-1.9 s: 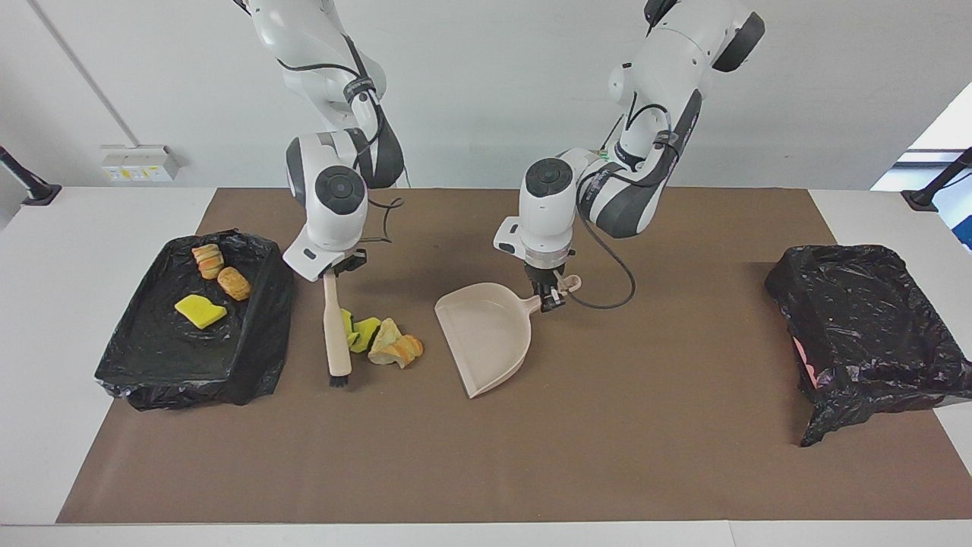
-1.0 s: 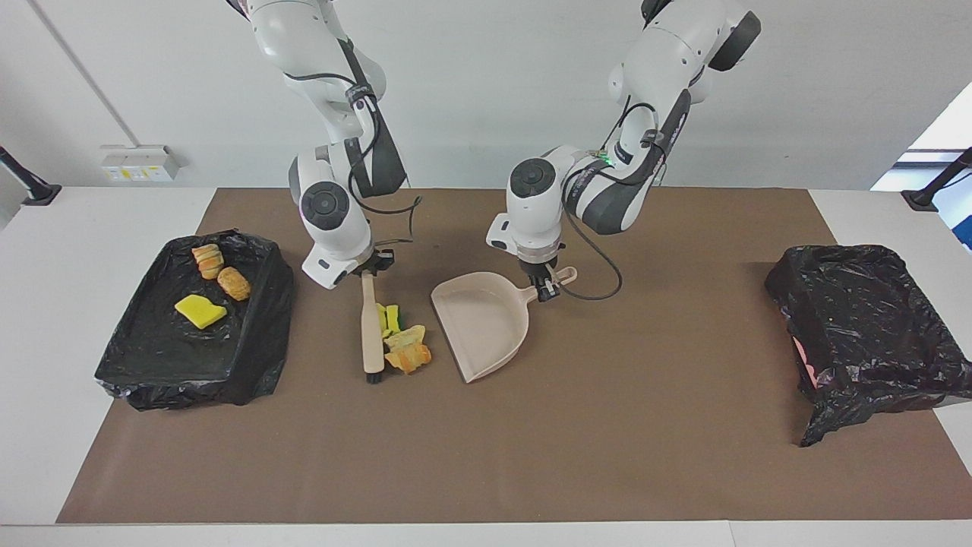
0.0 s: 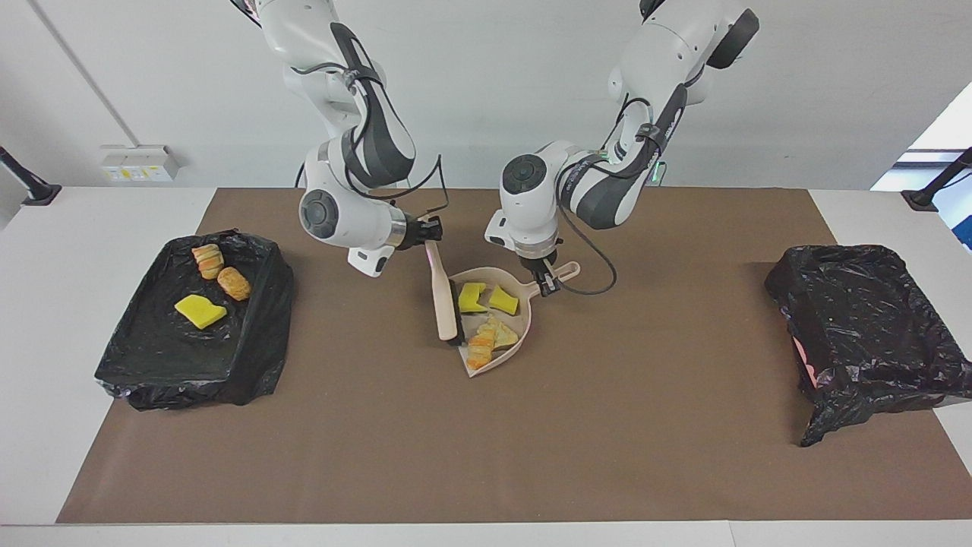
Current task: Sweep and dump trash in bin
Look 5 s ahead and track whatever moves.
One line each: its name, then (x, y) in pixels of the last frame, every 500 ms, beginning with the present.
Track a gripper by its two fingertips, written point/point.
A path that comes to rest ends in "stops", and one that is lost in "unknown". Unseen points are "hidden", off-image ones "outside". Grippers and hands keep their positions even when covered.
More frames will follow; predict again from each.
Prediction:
beige hand brush: (442, 295) (414, 298) (428, 304) (419, 308) (445, 269) (469, 243) (490, 225) (478, 231) stops
beige dustpan: (492, 316) (494, 316) (514, 318) (518, 318) (556, 315) (625, 306) (706, 293) (796, 282) (883, 271) (928, 280) (944, 284)
notched yellow sponge piece: (472, 298) (460, 308) (479, 307) (484, 307) (522, 302) (591, 291) (674, 277) (766, 267) (853, 253) (897, 258) (857, 283)
small yellow sponge piece: (504, 301) (506, 301) (525, 303) (528, 304) (568, 303) (637, 297) (720, 289) (805, 274) (891, 257) (946, 260) (898, 282)
golden croissant: (481, 348) (482, 348) (491, 351) (495, 352) (531, 349) (604, 337) (694, 321) (802, 304) (895, 288) (893, 312) (867, 325)
pale bread wedge: (501, 333) (502, 333) (514, 337) (518, 337) (556, 336) (631, 329) (723, 319) (830, 306) (924, 286) (950, 290) (848, 340)
robot's left gripper: (540, 284)/(546, 294) (546, 286)/(551, 297) (566, 291)/(571, 302) (578, 296)/(582, 307) (616, 292)/(620, 304) (682, 294)/(688, 306) (782, 285)/(790, 297) (867, 258)/(879, 269) outside outside outside
robot's right gripper: (424, 239)/(434, 236) (380, 258)/(391, 254) (403, 259)/(413, 255) (410, 249)/(421, 248) (444, 215)/(455, 215) (467, 182)/(477, 182) (481, 184)/(491, 183) (473, 192)/(482, 191) (472, 194)/(487, 193) (471, 194)/(506, 192) (437, 210)/(475, 212)

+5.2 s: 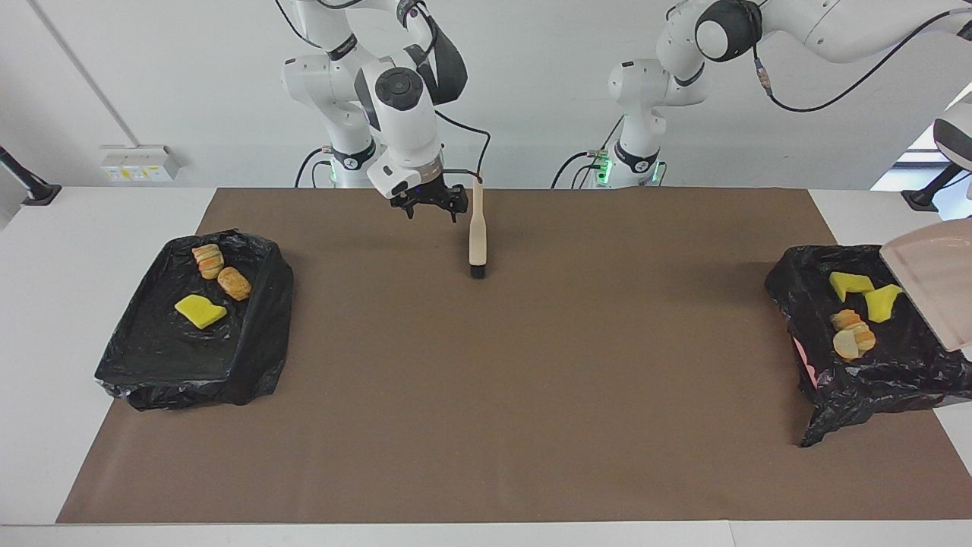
beige dustpan: (952, 281) (933, 280) (874, 292) (761, 317) (661, 328) (597, 340) (550, 353) (521, 359) (514, 361) (496, 366) (479, 369)
small yellow sponge piece: (882, 302) (890, 313) stops
robot's left gripper: outside outside (954, 241)/(968, 253) (802, 268)/(816, 277) (694, 268)/(709, 275) (601, 272)/(616, 275) (540, 291)/(555, 293) (510, 294)/(525, 295) (498, 301)/(513, 302) (483, 311)/(497, 312) (475, 311)/(489, 312)
robot's right gripper: (410, 218)/(451, 222) (367, 226)/(412, 230) (275, 213)/(325, 217) (217, 172)/(272, 178) stops

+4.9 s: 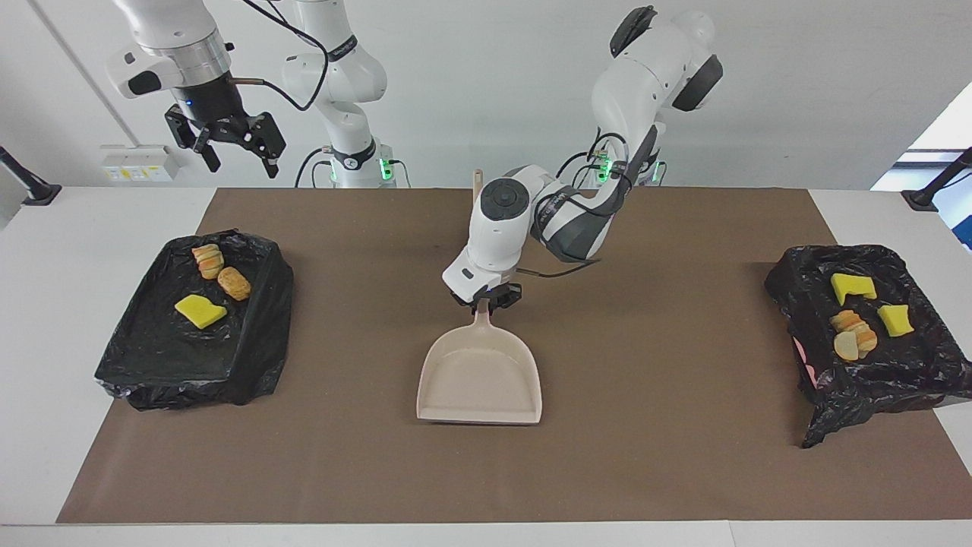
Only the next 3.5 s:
robot's left gripper: (475, 311)/(489, 312) (474, 311)/(488, 312) (467, 310)/(499, 312) (501, 299)/(546, 298) (563, 285)/(611, 283) (646, 239)/(698, 241) (724, 182)/(779, 186) (750, 170)/(806, 174)

